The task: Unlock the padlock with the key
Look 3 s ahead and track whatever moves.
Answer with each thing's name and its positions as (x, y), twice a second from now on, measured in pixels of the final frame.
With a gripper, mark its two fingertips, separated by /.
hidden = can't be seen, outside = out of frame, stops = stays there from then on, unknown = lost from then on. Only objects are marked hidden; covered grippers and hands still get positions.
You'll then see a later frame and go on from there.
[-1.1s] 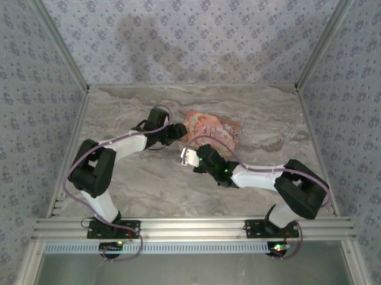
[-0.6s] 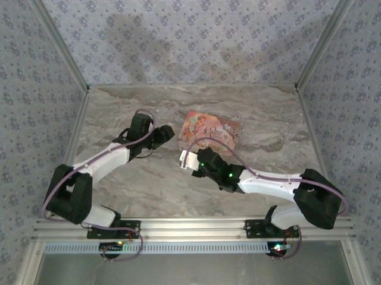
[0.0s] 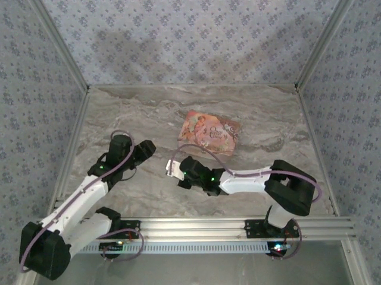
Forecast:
robot's left gripper: (144, 153)/(153, 146) (142, 158)/(151, 150) (142, 159)/(151, 152) (137, 152)/(154, 142) (111, 141)/(132, 138) (106, 141)/(126, 138) (105, 138)/(125, 135)
robot's right gripper: (176, 171)/(176, 171) (175, 175)/(175, 175) (184, 176)/(192, 166) (219, 145)/(240, 139) (269, 136)/(290, 144) (263, 136)/(284, 140) (259, 135)/(279, 138)

